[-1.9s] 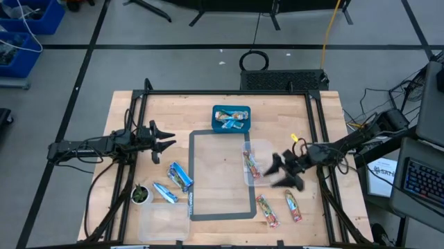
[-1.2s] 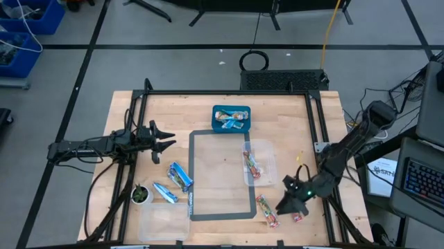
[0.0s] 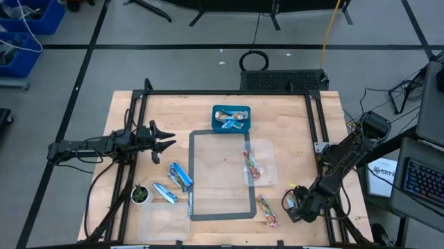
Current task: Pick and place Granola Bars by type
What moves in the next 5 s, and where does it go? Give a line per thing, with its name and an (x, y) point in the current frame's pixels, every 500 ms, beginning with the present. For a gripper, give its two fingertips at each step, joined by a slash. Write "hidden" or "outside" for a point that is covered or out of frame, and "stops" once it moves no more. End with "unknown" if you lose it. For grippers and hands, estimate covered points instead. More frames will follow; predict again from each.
red granola bar: (292, 205) (287, 204) (286, 203) (285, 201) (285, 199) (285, 198) (282, 193) (277, 185) (271, 174) (266, 164) (261, 155)
robot's right gripper: (306, 220)/(306, 220) (292, 210)/(292, 210) (290, 214)/(295, 212) (282, 210)/(289, 208) (280, 198)/(287, 197) (284, 193)/(288, 192) (283, 194)/(283, 194) (278, 193)/(278, 193) (279, 182)/(279, 182) (268, 169)/(268, 169) (259, 158)/(259, 158)

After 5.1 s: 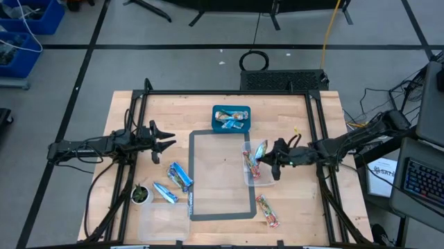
red granola bar: (260, 154) (257, 159) (256, 165) (256, 169) stops
red granola bar: (267, 211) (267, 211) (267, 211) (267, 211) (267, 211) (267, 211) (267, 211) (267, 211) (267, 211) (274, 208) (285, 203)
robot's right gripper: (258, 157)/(258, 157) (259, 158)/(259, 158) (263, 165)/(263, 165) (261, 168)/(261, 168) (256, 171)/(258, 168) (255, 171)/(257, 167) (262, 189)/(262, 184) (267, 224)/(267, 223) (260, 219)/(260, 219) (268, 207)/(268, 207) (284, 193)/(284, 193)

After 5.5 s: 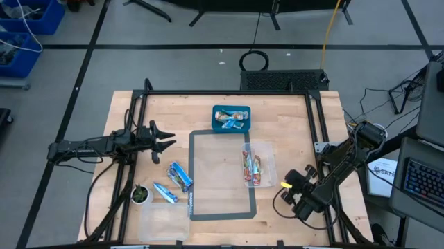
red granola bar: (296, 198) (293, 197) (291, 199) (291, 199) (291, 198) (291, 196) (285, 193) (279, 180) (271, 161) (262, 159) (263, 162)
robot's right gripper: (290, 177)/(290, 177) (300, 188)/(302, 186) (290, 195)/(295, 189) (297, 203)/(303, 200) (292, 203)/(298, 202) (289, 198)/(291, 198) (281, 193)/(281, 193) (276, 187)/(276, 187) (266, 162)/(266, 162) (258, 159)/(258, 159) (264, 164)/(264, 164)

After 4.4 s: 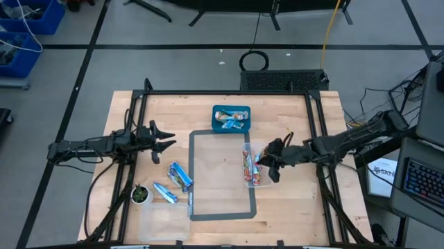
red granola bar: (262, 158) (264, 162) (262, 164) (261, 167) stops
robot's right gripper: (258, 160)/(258, 160) (264, 163)/(264, 163) (262, 168)/(262, 168) (258, 174)/(259, 167) (264, 165)/(264, 159) (273, 158)/(273, 155) (276, 157)/(276, 154) (276, 158)/(275, 155) (278, 161)/(277, 158) (282, 166)/(281, 165) (279, 163)/(278, 162)

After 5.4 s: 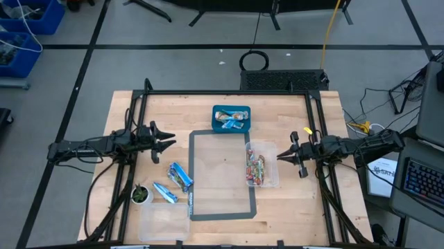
blue granola bar: (182, 174) (182, 174) (182, 174) (182, 174) (182, 174) (183, 173) (184, 172) (186, 170) (190, 165) (194, 161) (197, 158)
robot's left gripper: (175, 136)/(176, 141) (176, 138)/(176, 144) (176, 150)/(175, 155) (179, 157)/(180, 161) (177, 166)/(177, 172) (182, 164)/(180, 170) (181, 168)/(179, 174) (182, 158)/(182, 164) (182, 155)/(182, 161) (190, 162)/(195, 165) (193, 159)/(198, 160)

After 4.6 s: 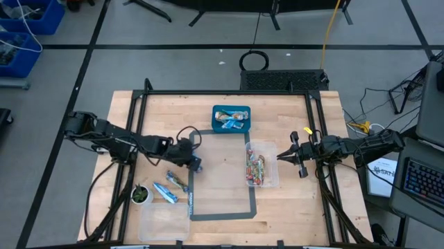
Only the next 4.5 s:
blue granola bar: (194, 160) (198, 158) (199, 157) (200, 157) (205, 163) (201, 166) (188, 182) (176, 197) (166, 210) hidden
robot's left gripper: (193, 162)/(197, 164) (191, 159)/(196, 160) (193, 154)/(198, 155) (199, 156)/(203, 157) (203, 160)/(204, 160) (199, 164)/(199, 164) (180, 179)/(180, 179) (172, 200)/(172, 200) (164, 208)/(164, 208) (158, 211)/(158, 211)

